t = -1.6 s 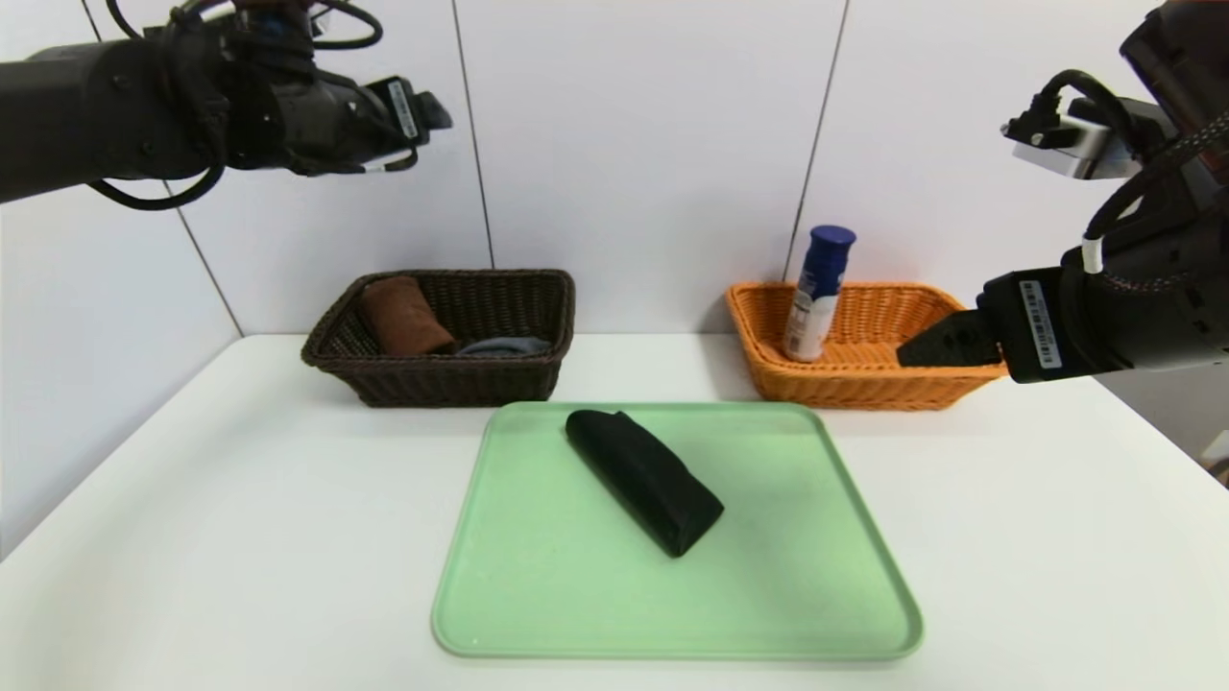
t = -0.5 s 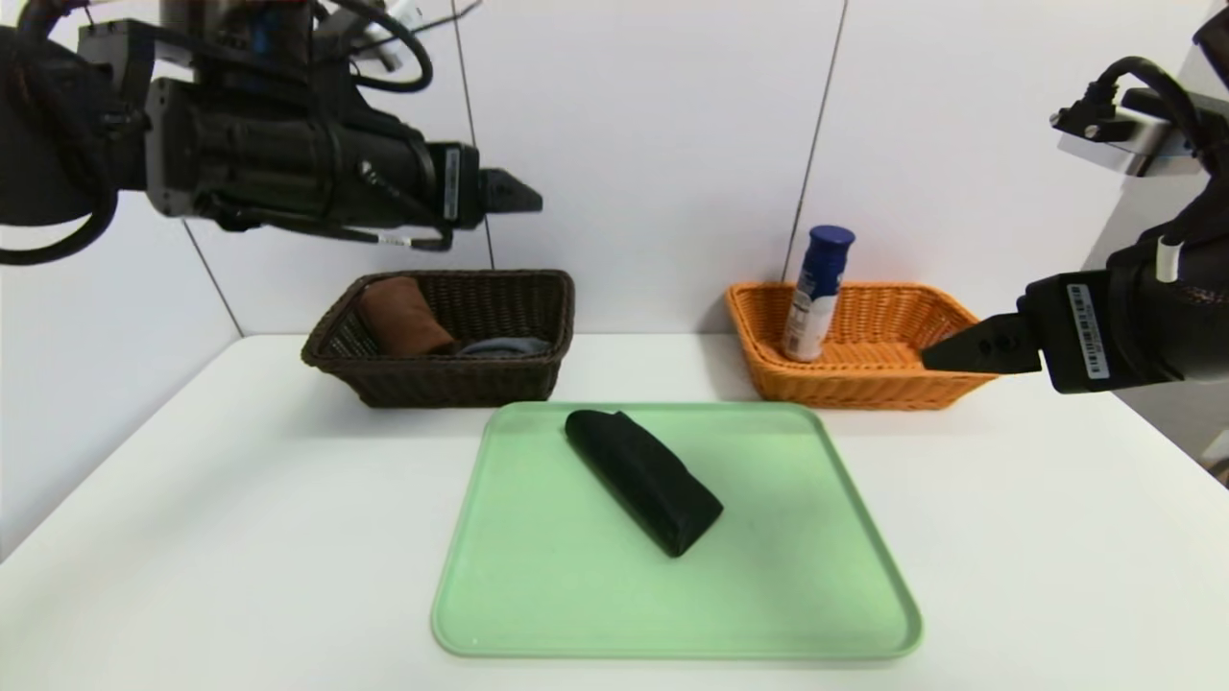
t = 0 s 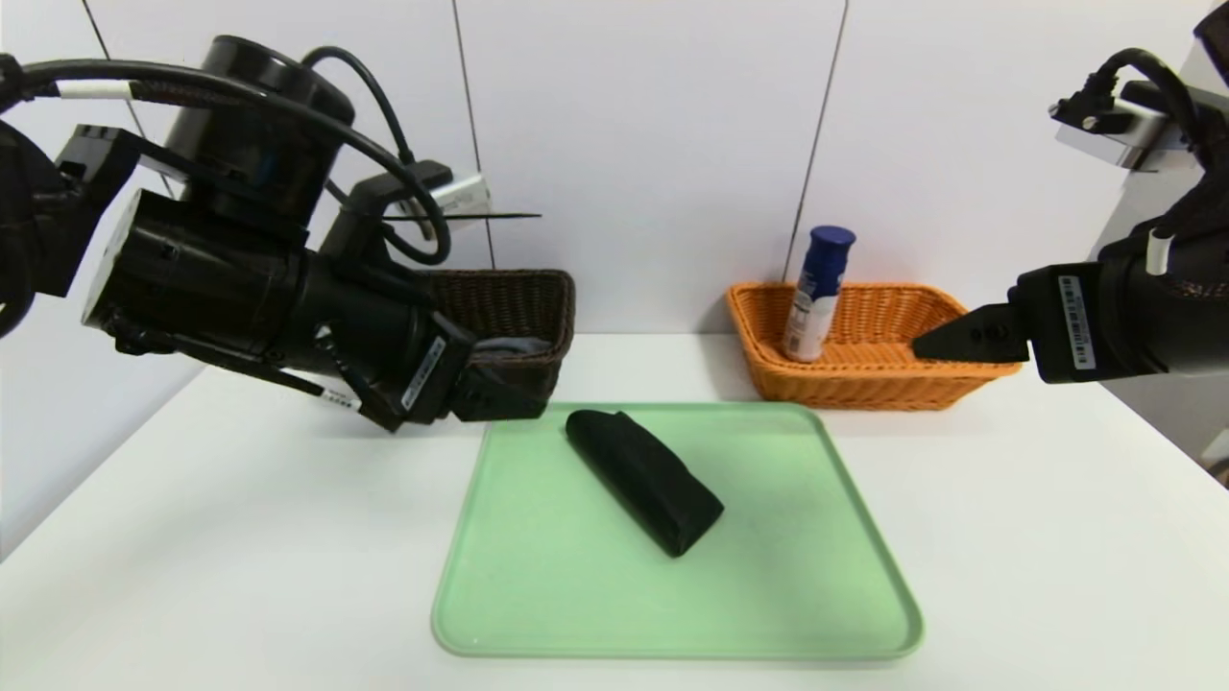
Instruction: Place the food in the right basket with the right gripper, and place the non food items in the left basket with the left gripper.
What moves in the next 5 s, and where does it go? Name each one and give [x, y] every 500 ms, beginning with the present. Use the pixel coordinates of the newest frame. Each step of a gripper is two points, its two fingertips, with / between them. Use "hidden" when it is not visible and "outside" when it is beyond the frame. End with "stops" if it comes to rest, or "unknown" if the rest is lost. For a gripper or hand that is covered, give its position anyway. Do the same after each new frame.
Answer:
robot's left gripper: [474, 325]/[541, 382] [519, 395]/[622, 441] [601, 451]/[728, 458] [613, 476]/[720, 444] [624, 474]/[718, 428] [612, 474]/[698, 427] [602, 486]/[683, 442] [597, 483]/[682, 450] [592, 478]/[680, 456] [574, 473]/[665, 472] [582, 467]/[674, 457]
robot's right gripper: [929, 351]/[1060, 334] [929, 361]/[1060, 345] [927, 374]/[1058, 364] [931, 397]/[1062, 388] [935, 410]/[1066, 400] [943, 422]/[1074, 411] [942, 433]/[1072, 421] [932, 434]/[1060, 422] [932, 434]/[1060, 423] [926, 433]/[1053, 421] [922, 433]/[1048, 422]

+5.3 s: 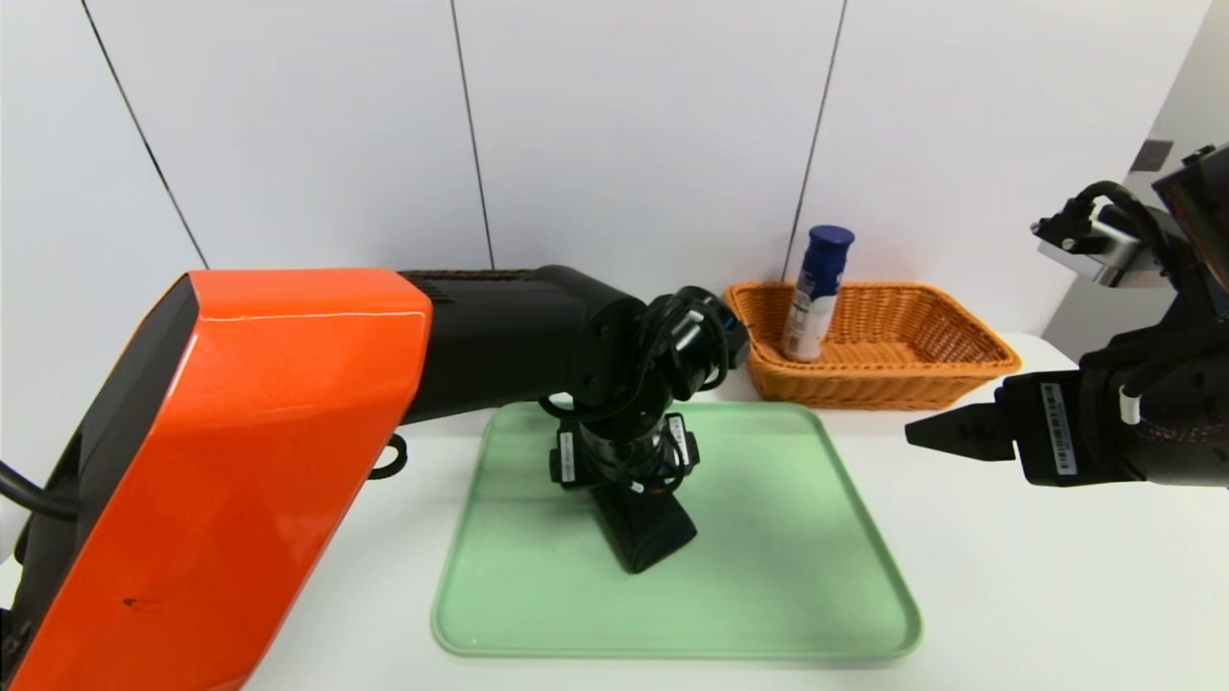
black folded cloth: [632, 488] [632, 488] [632, 482] [634, 469] [637, 455] [599, 380] [539, 326] [474, 293] [446, 281] [452, 285] [460, 300]
robot's left gripper: [581, 476]/[673, 464] [581, 477]/[672, 465] [605, 476]/[648, 471] [610, 469]/[638, 466] [626, 450]/[653, 447] [635, 385]/[668, 377] [523, 259]/[546, 243] [455, 248]/[468, 231] [447, 278]/[458, 262] [456, 277]/[464, 262] [461, 294]/[470, 280]
robot's right gripper: [919, 436]/[1045, 423] [916, 440]/[1042, 426] [916, 440]/[1041, 426] [915, 440]/[1041, 425] [917, 439]/[1042, 425] [920, 439]/[1046, 424] [928, 451]/[1055, 435] [931, 475]/[1058, 455] [933, 490]/[1060, 468] [932, 495]/[1059, 472] [922, 482]/[1048, 461]

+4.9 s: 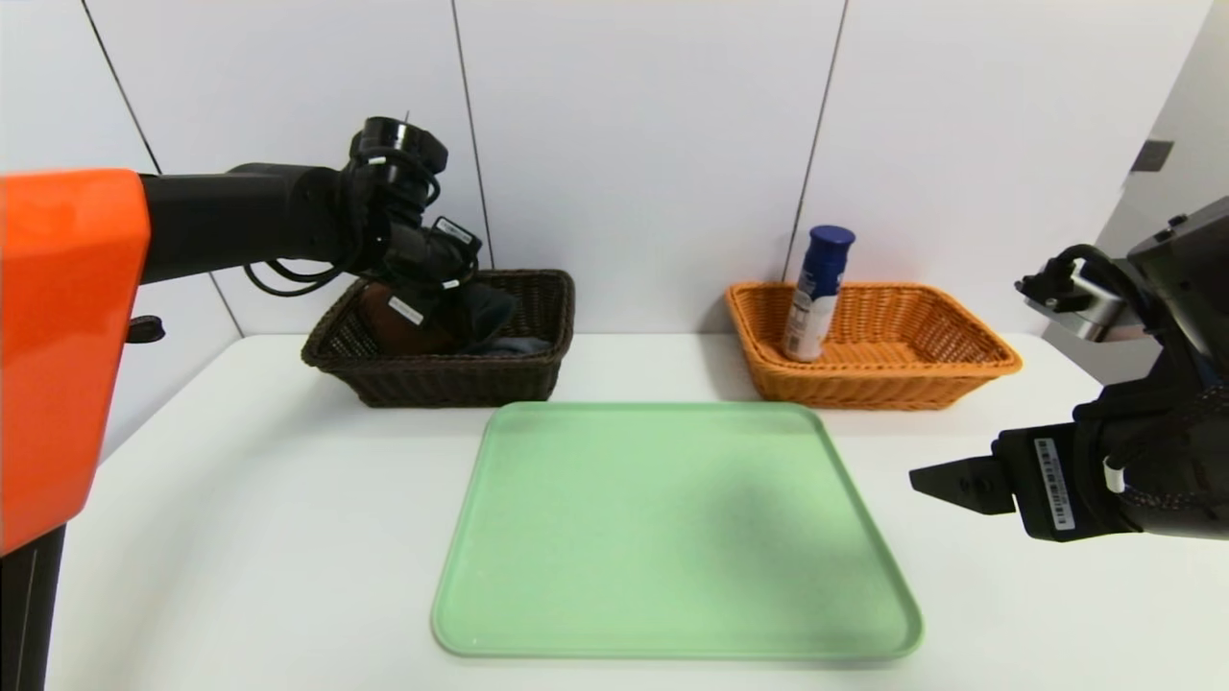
robot's left gripper: [460, 293]/[469, 278] [460, 309]/[477, 282] [452, 318]/[485, 268] [444, 316]/[483, 257] [392, 266]/[454, 210] [311, 214]/[411, 216] [186, 307]/[303, 345] outside/[50, 432] outside outside outside
robot's right gripper: [924, 483]/[1050, 462] [921, 483]/[1045, 461] [920, 483]/[1045, 461] [927, 481]/[1053, 460] [940, 475]/[1067, 456] [946, 432]/[1075, 419] [986, 472]/[1103, 432] [1191, 476]/outside outside outside outside

